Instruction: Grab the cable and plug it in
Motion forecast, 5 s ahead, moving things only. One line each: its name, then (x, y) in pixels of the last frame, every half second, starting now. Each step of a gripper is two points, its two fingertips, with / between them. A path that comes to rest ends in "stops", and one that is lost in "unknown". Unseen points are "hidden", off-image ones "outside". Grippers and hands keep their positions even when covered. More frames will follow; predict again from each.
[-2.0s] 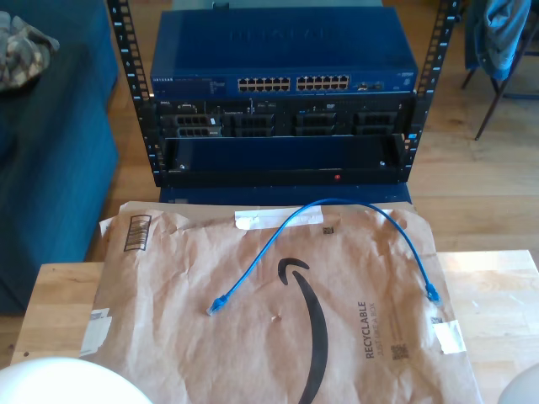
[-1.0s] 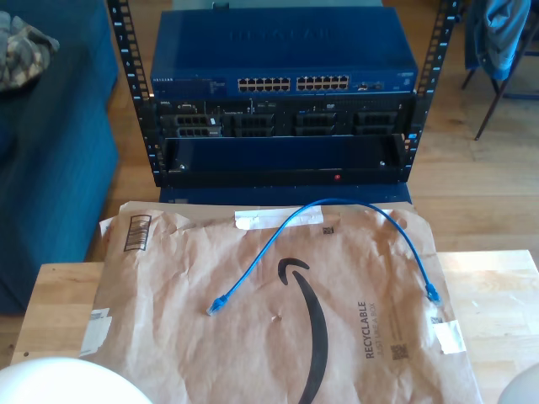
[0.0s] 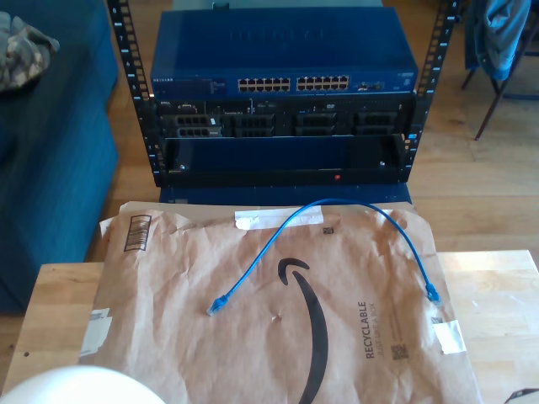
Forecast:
blue ethernet cable: (325, 247) (325, 247) (325, 247) (325, 247) (325, 247) (325, 247) (325, 247) (325, 247) (325, 247) (327, 247) (346, 244)
robot's left gripper: outside outside outside outside/(55, 362) (84, 370)/(101, 322) (84, 371)/(101, 324) (84, 371)/(101, 324) (84, 371)/(101, 324) (84, 372)/(101, 325) (84, 371)/(101, 324) (84, 367)/(100, 320)
robot's right gripper: outside outside outside (478, 239)/(518, 287) (289, 252)/(330, 286) (221, 274)/(257, 306) (216, 282)/(247, 316) (220, 281)/(249, 317) (224, 287)/(247, 316) (234, 290)/(250, 309) (241, 293)/(243, 296)

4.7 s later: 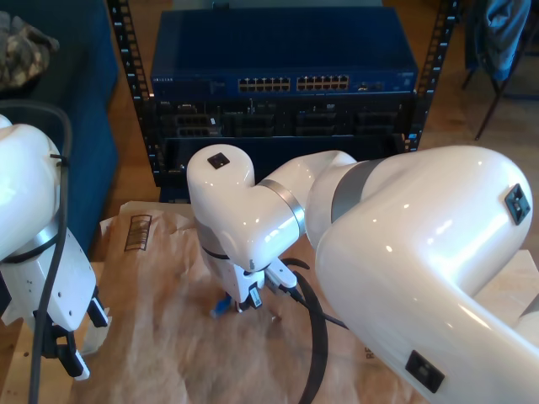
blue ethernet cable: (328, 247) (358, 242) (450, 274) (492, 251) (473, 191) (450, 171) (439, 160) (432, 163) (420, 167) stops
robot's left gripper: (84, 371)/(101, 324) (90, 358)/(106, 311) (152, 331)/(168, 286) (210, 252)/(220, 206) (262, 141)/(269, 86) (288, 100)/(294, 39) (302, 87)/(308, 26) (314, 67)/(315, 11) (313, 53)/(316, 1) (312, 53)/(318, 7) (310, 50)/(315, 14)
robot's right gripper: (234, 290)/(246, 304) (271, 263)/(273, 266) (359, 242)/(361, 246) (462, 189)/(463, 194) (417, 121)/(417, 126) (393, 73)/(393, 78) (375, 51)/(375, 56) (371, 55)/(371, 60) (347, 66)/(346, 70) stops

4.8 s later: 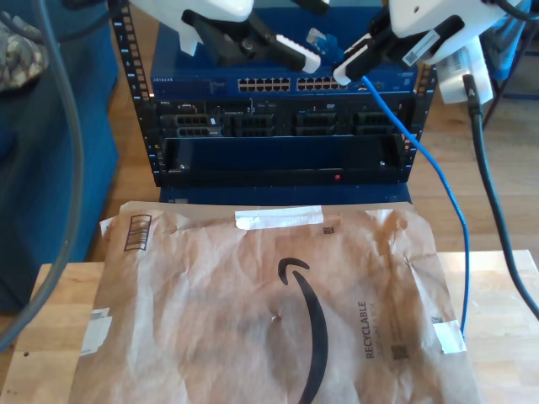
blue ethernet cable: (418, 167) (419, 165) (418, 165) (418, 166) (401, 175) (387, 174) (384, 177) (381, 180) (377, 182) (366, 179) (380, 178)
robot's left gripper: (308, 54)/(315, 7) (309, 44)/(313, 20) (310, 43)/(313, 22) (312, 37)/(313, 27) (306, 39)/(307, 31) (279, 33)/(280, 29) (272, 25)/(274, 23) outside outside outside outside
robot's right gripper: (345, 66)/(345, 70) (346, 58)/(346, 63) (345, 59)/(345, 63) (345, 59)/(344, 64) outside/(364, 53) outside/(396, 73) outside/(417, 2) outside/(315, 43) outside/(297, 47) outside/(285, 20) outside/(264, 5)

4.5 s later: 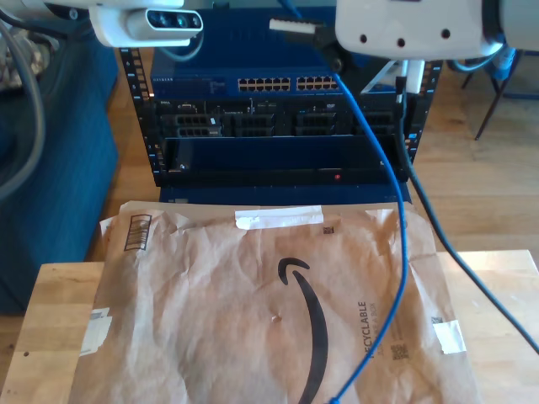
blue ethernet cable: (366, 179) (380, 178) (394, 177) (414, 190) (448, 216) (483, 242) (502, 262) (510, 274) (514, 280) (514, 282) (518, 290)
robot's left gripper: outside outside outside outside (180, 42)/(184, 49) (64, 186)/(61, 163) outside outside outside outside outside
robot's right gripper: outside/(285, 20) outside/(264, 5) outside outside outside/(315, 7) (415, 61)/(413, 70) (438, 93)/(436, 101) (436, 124)/(434, 131) (438, 133)/(436, 140) (437, 134)/(435, 142) (436, 148)/(434, 155)

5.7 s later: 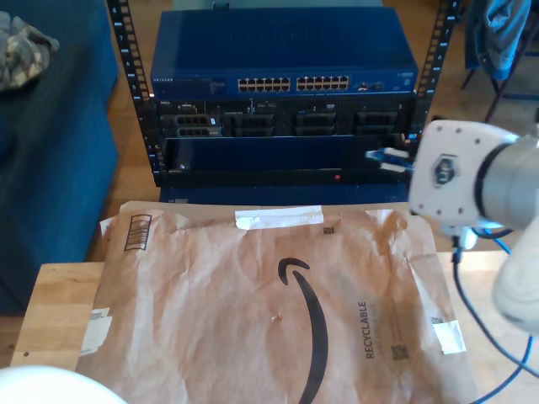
blue ethernet cable: (487, 287) (480, 287) (472, 285) (461, 280) (450, 275) (439, 269) (428, 263) (417, 257) (416, 256) (409, 252) (402, 245)
robot's right gripper: (398, 158)/(397, 165) (395, 157)/(394, 164) (393, 161)/(392, 168) (367, 171)/(367, 177) (370, 151)/(369, 157) (355, 140)/(354, 146) (344, 115)/(344, 121) (360, 113)/(360, 119) (358, 111)/(357, 116) (356, 97)/(356, 102) (347, 106)/(346, 111)

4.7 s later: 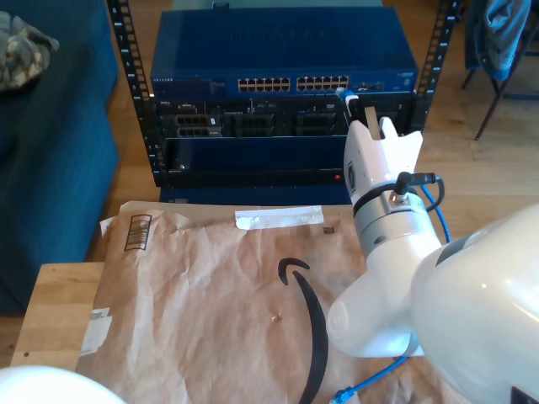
blue ethernet cable: (407, 251) (399, 241) (394, 236) (389, 232) (386, 224) (387, 221) (384, 219) (382, 216) (380, 214) (377, 211) (374, 208)
robot's right gripper: (353, 106)/(353, 111) (358, 104)/(357, 109) (350, 106)/(350, 111) (356, 102)/(355, 106) (351, 99)/(350, 103) (353, 99)/(352, 103) (351, 99)/(350, 103) (349, 97)/(348, 101) (347, 95)/(346, 99) (345, 95)/(344, 98) (341, 88)/(341, 92)

